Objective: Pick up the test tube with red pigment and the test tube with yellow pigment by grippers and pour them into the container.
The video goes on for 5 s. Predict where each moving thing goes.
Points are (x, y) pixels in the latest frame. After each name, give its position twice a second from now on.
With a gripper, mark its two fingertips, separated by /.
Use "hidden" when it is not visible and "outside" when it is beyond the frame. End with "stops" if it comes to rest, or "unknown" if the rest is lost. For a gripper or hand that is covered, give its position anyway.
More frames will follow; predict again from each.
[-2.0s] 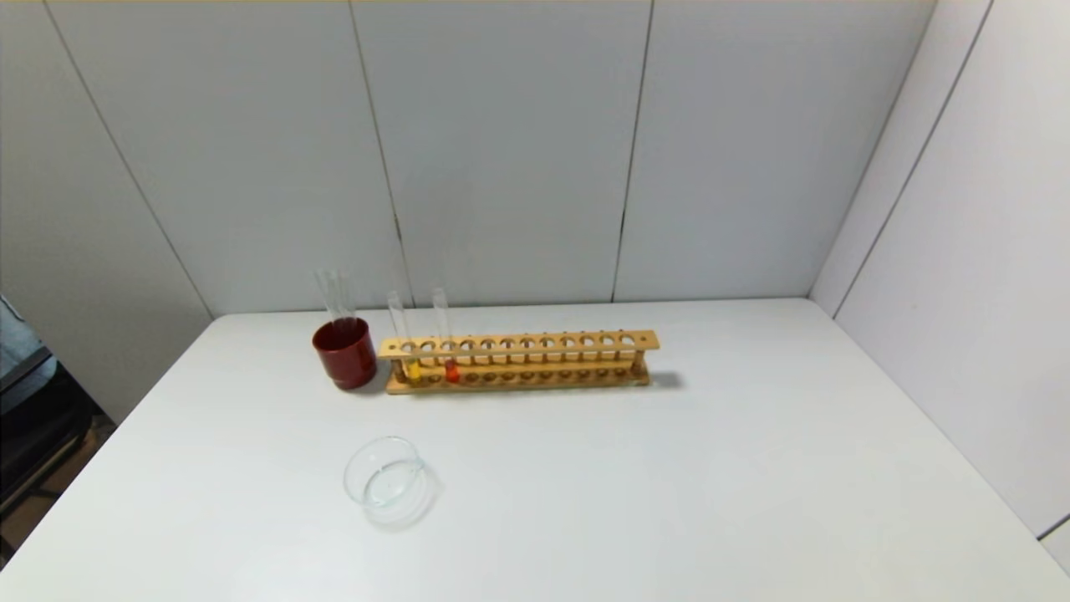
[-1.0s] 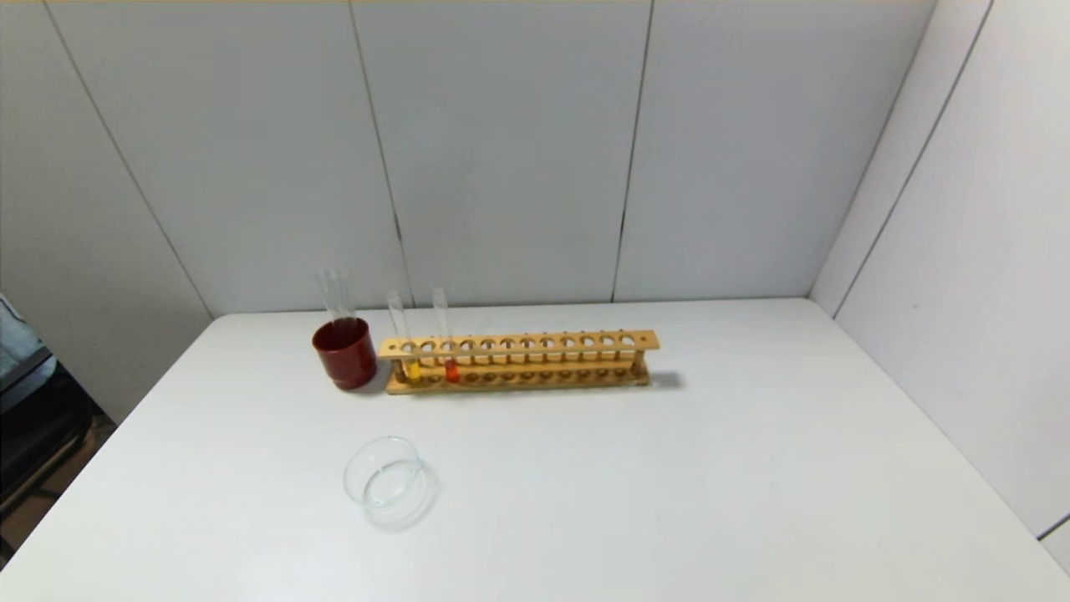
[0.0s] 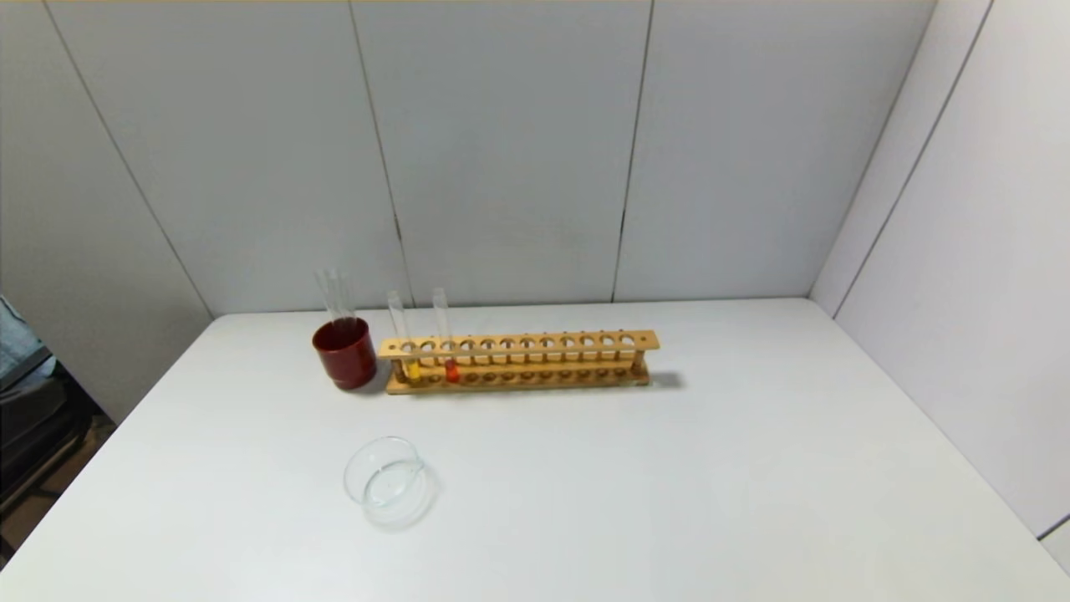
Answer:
test tube with yellow pigment: (405, 336) (405, 336) (405, 336) (405, 336) (405, 336) (405, 336) (403, 336) (402, 336) (397, 319) (358, 306) (287, 316)
robot's left gripper: outside/(62, 383) (218, 295)/(288, 309) (304, 299)/(379, 317) (342, 319)/(410, 335) (364, 322)/(427, 330) (372, 321)/(431, 324) (385, 323)/(423, 324) (405, 326)/(415, 327) (402, 315)/(412, 316) (380, 259)/(391, 259) (317, 248)/(330, 249)

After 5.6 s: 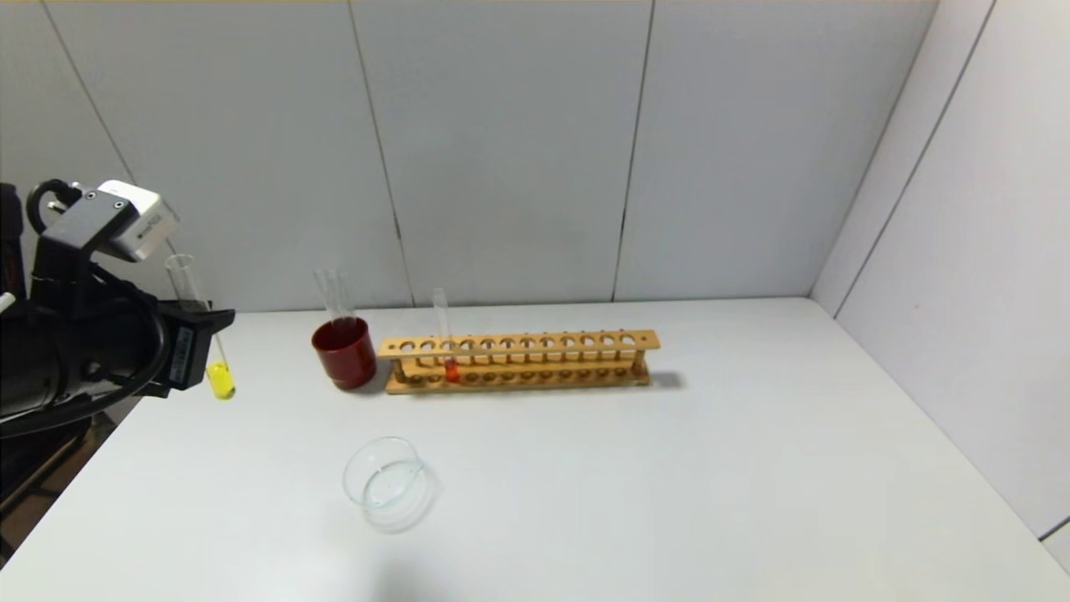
test tube with yellow pigment: (202, 328) (185, 341) (171, 346) (174, 335) (193, 342) (228, 352) (263, 361) (290, 366) (303, 360) (315, 353) (325, 351)
robot's left gripper: (214, 312)/(229, 317) (193, 328)/(204, 338) (191, 339)/(197, 353) (190, 327)/(193, 343) (220, 348)/(221, 364) (280, 343)/(280, 357) (305, 353)/(304, 365) (309, 378)/(307, 390) (315, 366)/(312, 378) (335, 360)/(331, 371) (347, 360)/(343, 370)

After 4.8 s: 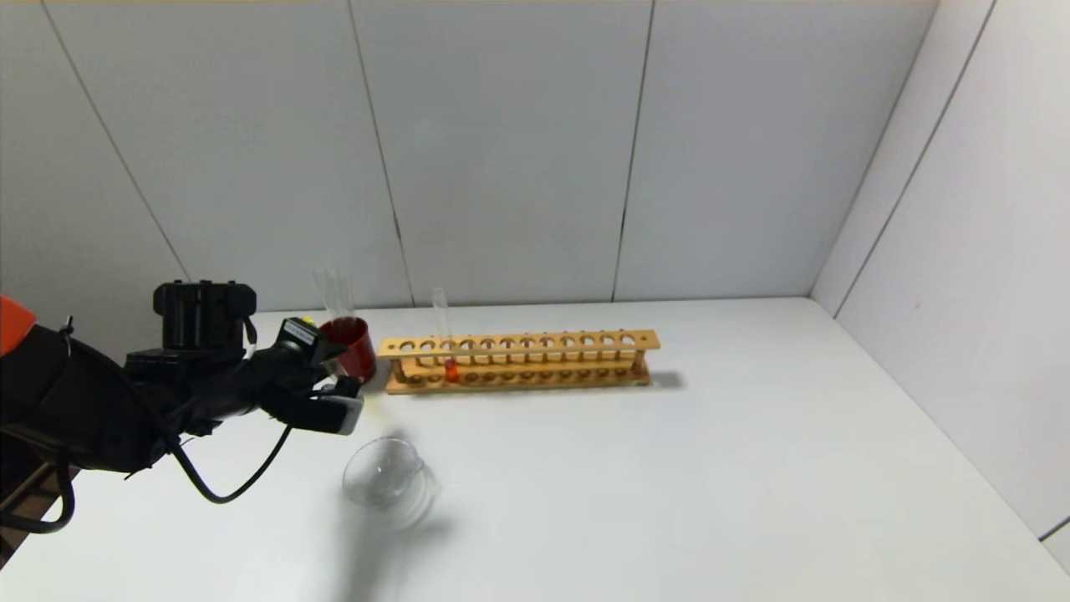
test tube with yellow pigment: (323, 350) (328, 352) (329, 365) (334, 375) (341, 379) (345, 381) (347, 381) (349, 381) (351, 378) (352, 372) (353, 367)
robot's left gripper: (344, 356)/(341, 366) (348, 362)/(344, 371) (345, 374)/(340, 384) (354, 383)/(348, 393) (358, 390)/(352, 399) (366, 394)/(359, 403) (362, 385)/(356, 393) (366, 388)/(359, 396) (368, 384)/(361, 392) stops

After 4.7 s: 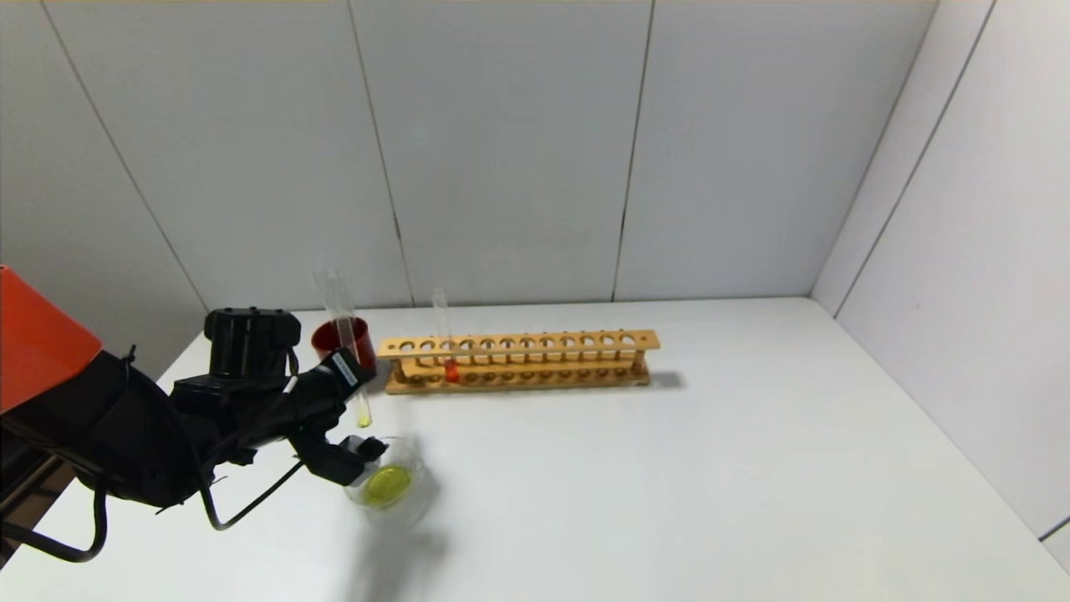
test tube with yellow pigment: (353, 370) (353, 366) (354, 363) (357, 365) (359, 366) (358, 361) (329, 325) (255, 223) (261, 236) (267, 248) (287, 270)
robot's left gripper: (372, 381)/(365, 388) (372, 378)/(365, 385) (373, 373)/(365, 379) (374, 374)/(366, 380) (377, 376)/(370, 382) (377, 372)/(369, 378) (351, 327)/(347, 337) (298, 192)/(306, 203) (274, 217)/(286, 220) (271, 234)/(283, 234) (287, 251)/(298, 249)

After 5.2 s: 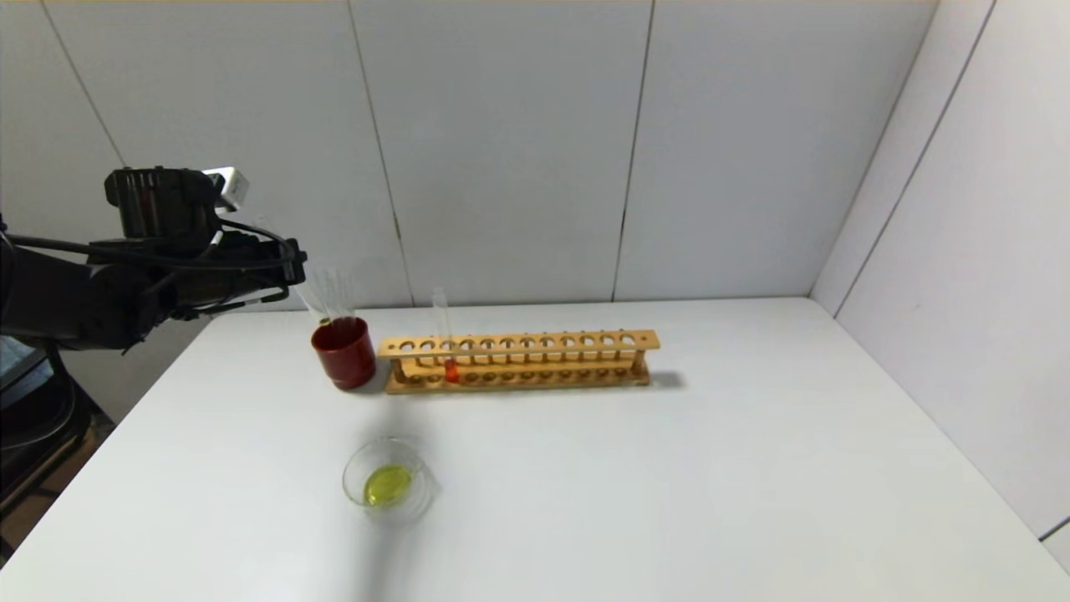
test tube with yellow pigment: (296, 279) (307, 296) (317, 313) (324, 332) (325, 346) (326, 348) hidden hidden hidden hidden hidden
robot's left gripper: (293, 260)/(303, 258) (291, 285)/(301, 284) (299, 290)/(308, 288) (299, 293)/(322, 290) (282, 286)/(340, 278) (260, 253)/(328, 246) (292, 317)/(370, 316) (345, 349)/(418, 353) (372, 350)/(442, 356) (385, 350)/(456, 359) (394, 351)/(466, 362)

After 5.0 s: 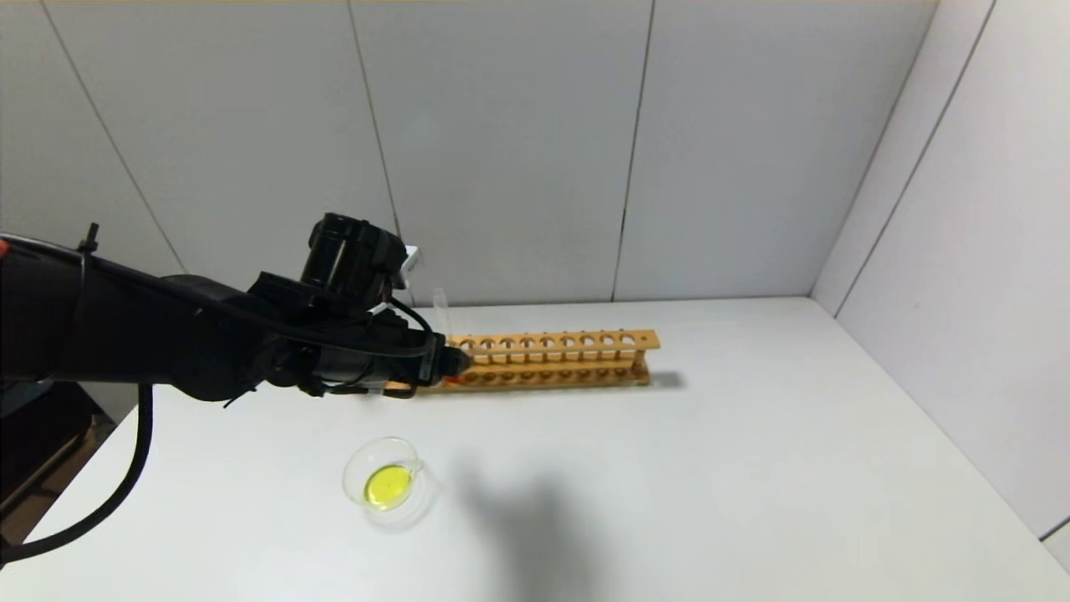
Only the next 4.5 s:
test tube with red pigment: (446, 336) hidden hidden (446, 336) (446, 336) (446, 336) (446, 336) (446, 336) (438, 313) (425, 279)
robot's left gripper: (394, 351)/(466, 362) (391, 335)/(463, 343) (410, 328)/(478, 332) (411, 328)/(479, 328) (416, 320)/(480, 316) (423, 320)/(475, 317) (444, 320)/(455, 319) (444, 311)/(455, 310) (438, 298)/(449, 297) (425, 258)/(436, 257)

